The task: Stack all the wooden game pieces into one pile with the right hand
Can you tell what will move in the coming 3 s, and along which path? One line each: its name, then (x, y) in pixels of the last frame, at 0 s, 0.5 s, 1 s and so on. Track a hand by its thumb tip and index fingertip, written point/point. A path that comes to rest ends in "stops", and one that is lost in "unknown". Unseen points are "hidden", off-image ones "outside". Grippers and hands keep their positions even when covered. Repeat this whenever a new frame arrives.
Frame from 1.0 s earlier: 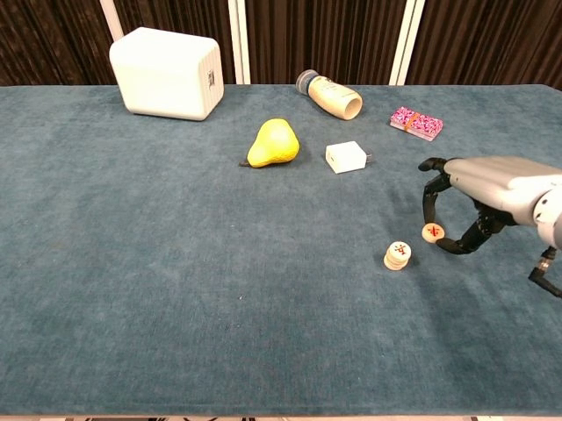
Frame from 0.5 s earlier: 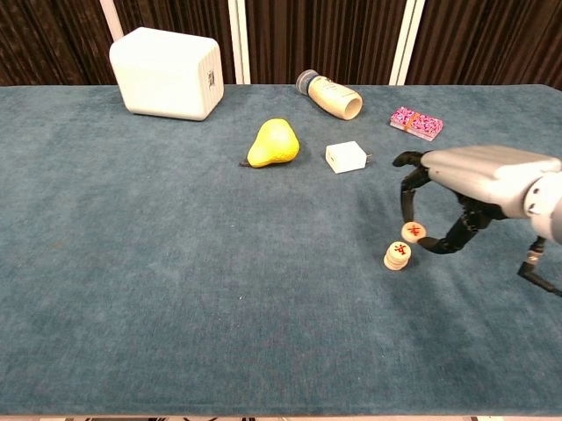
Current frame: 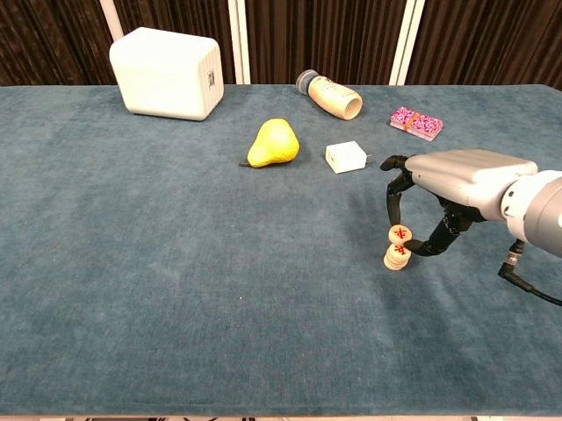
round wooden game piece with red character: (400, 234) (400, 241) (404, 244) stops
right robot hand: (407, 245)/(396, 225) (407, 251)/(395, 232) (411, 255)/(400, 235) (412, 256)/(401, 236) (412, 254)/(398, 232) (439, 220)/(418, 183) (479, 172)/(449, 115)

